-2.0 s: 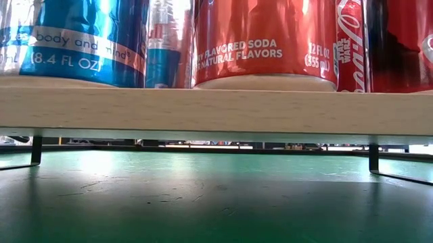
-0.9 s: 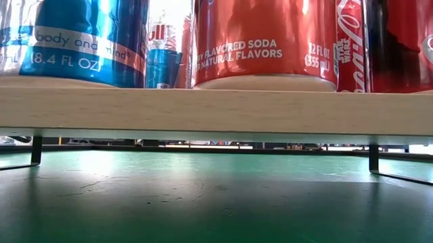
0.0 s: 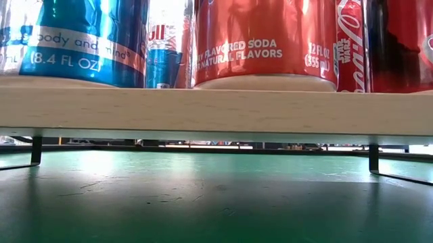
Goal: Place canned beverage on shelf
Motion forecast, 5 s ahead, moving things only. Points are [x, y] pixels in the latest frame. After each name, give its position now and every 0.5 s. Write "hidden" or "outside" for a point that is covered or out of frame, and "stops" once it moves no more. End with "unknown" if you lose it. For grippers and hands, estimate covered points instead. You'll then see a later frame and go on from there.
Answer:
blue and silver Red Bull can: [168, 42] [168, 42] [168, 41] [170, 42] [168, 43] [167, 42] [161, 38] [150, 33] [149, 35] [151, 36] [152, 38]

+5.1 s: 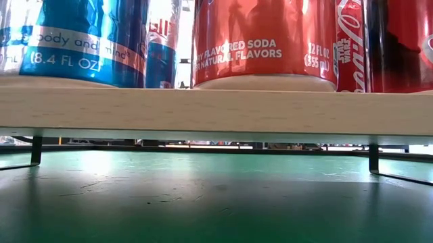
blue and silver Red Bull can: [153, 38] [155, 38] [157, 38] [160, 38] [159, 38] [163, 39] stops

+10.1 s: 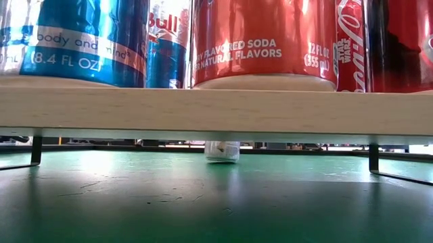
white and silver beverage can: [223, 132] [221, 134] [221, 134] [221, 134] [221, 134] hidden hidden hidden [141, 134] stops

